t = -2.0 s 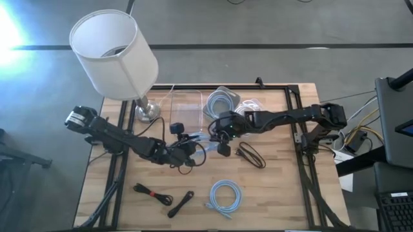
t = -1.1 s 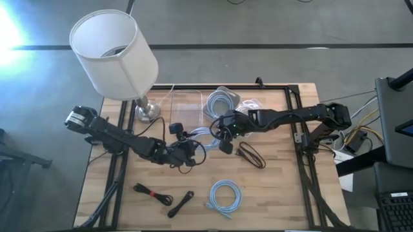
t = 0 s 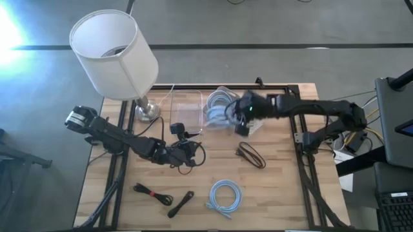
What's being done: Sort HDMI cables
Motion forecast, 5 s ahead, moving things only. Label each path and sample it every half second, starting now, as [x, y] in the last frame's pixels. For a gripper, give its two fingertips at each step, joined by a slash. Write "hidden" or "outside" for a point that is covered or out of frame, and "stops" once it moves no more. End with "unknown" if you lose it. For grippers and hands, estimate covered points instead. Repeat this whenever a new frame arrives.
coiled light blue cable: [220, 115] [217, 103] stops
robot's right gripper: [233, 116]/[233, 115] [229, 100]/[229, 99] [226, 99]/[226, 98] [227, 100]/[228, 97] [229, 95]/[231, 91] [226, 134]/[226, 129] [233, 166]/[232, 160] [230, 181]/[229, 176] [228, 186]/[227, 181] [226, 186]/[226, 181] [228, 183]/[228, 182]

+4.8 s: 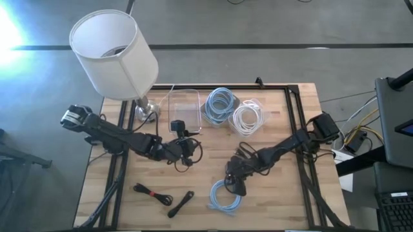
coiled light blue cable: [225, 197] [230, 195] [228, 169] [223, 116] [221, 101] stops
robot's left gripper: [199, 133]/[200, 141] [199, 132]/[200, 140] [199, 132]/[200, 140] [198, 130]/[200, 138] [198, 128]/[200, 136] [198, 127]/[200, 134] [197, 126]/[200, 134] [197, 128]/[200, 136] [185, 153]/[186, 161] [157, 185]/[156, 192] [155, 191]/[154, 198]
robot's right gripper: [227, 183]/[227, 180] [229, 181]/[229, 180] [229, 157]/[228, 157] [230, 107]/[230, 107] [223, 89]/[223, 89] [219, 91]/[219, 91] [219, 91]/[219, 87] [224, 96]/[224, 91] [217, 113]/[217, 108] [216, 117]/[216, 112] [216, 117]/[216, 112]

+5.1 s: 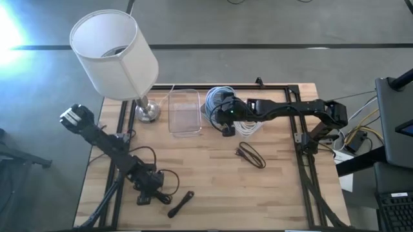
black cable with red tie: [154, 194] [163, 183] [173, 172] [182, 161] [187, 123] [183, 119] [179, 115] [177, 115] [177, 115] stops
robot's left gripper: [154, 191]/[153, 198] [158, 190]/[157, 196] [170, 187]/[169, 188] [187, 159]/[187, 161] [192, 119]/[193, 121] [186, 110]/[188, 111] [183, 112]/[185, 114] [181, 114]/[183, 115] [179, 112]/[183, 114] [180, 109]/[186, 113] [192, 118]/[196, 123]
robot's right gripper: [216, 117]/[216, 112] [216, 117]/[216, 112] [216, 117]/[216, 112] [215, 117]/[215, 112] [218, 119]/[218, 115] [218, 121]/[218, 117] [216, 120]/[216, 115] [216, 120]/[216, 115] [216, 119]/[216, 116] [216, 119]/[216, 116] [218, 126]/[218, 122]

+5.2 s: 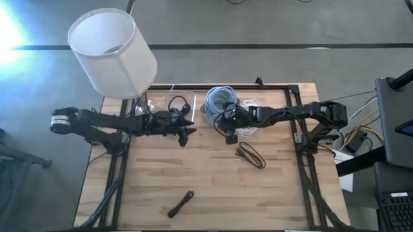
bundled black cable: [181, 204] [181, 204] [181, 204] [181, 204] [181, 204] [180, 203] [182, 187] [188, 155] [183, 126] [185, 120] [187, 121]
robot's left gripper: [194, 122]/[197, 128] [199, 137]/[201, 143] [201, 163]/[202, 169] [190, 181]/[192, 187] [188, 197]/[190, 203] [185, 196]/[189, 203] [190, 189]/[190, 191] [195, 148]/[197, 150] [190, 119]/[192, 120] [188, 111]/[191, 112] [189, 115]/[192, 117]

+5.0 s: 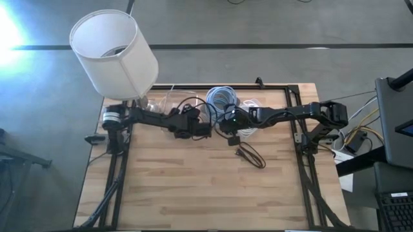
robot's left gripper: [189, 115]/[192, 117] [187, 114]/[192, 117] [189, 114]/[195, 118] [199, 108]/[204, 112] [198, 108]/[204, 113] [199, 108]/[204, 113] [199, 108]/[204, 113] [199, 108]/[204, 113] [199, 108]/[204, 113] [200, 113]/[206, 118] [203, 119]/[208, 124]
robot's right gripper: [220, 128]/[220, 125] [220, 128]/[220, 125] [221, 129]/[221, 125] [237, 143]/[237, 139] [250, 156]/[251, 151] [249, 158]/[250, 153] [244, 157]/[244, 157] [242, 152]/[242, 152] stops

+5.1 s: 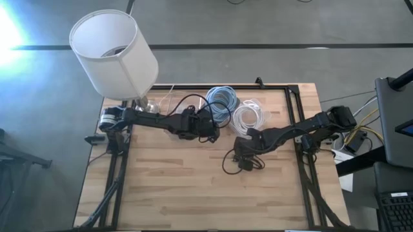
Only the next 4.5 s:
looped black power cord: [249, 160] [249, 160] [249, 160] [249, 160] [249, 160] [253, 157] [250, 156] [243, 156] [236, 154] [236, 153]
robot's left gripper: [203, 119]/[208, 124] [203, 119]/[208, 124] [203, 119]/[209, 123] [203, 119]/[209, 123] [203, 119]/[209, 123] [203, 119]/[209, 123] [203, 119]/[209, 123] [204, 119]/[209, 123] [193, 109]/[199, 114] [173, 107]/[180, 111]
robot's right gripper: [242, 151]/[242, 151] [241, 151]/[241, 151] [238, 152]/[239, 150] [235, 152]/[237, 149] [245, 160]/[248, 156] [256, 162]/[259, 157] [261, 161]/[263, 157] [258, 161]/[258, 161] [243, 158]/[243, 158] [243, 156]/[243, 156]

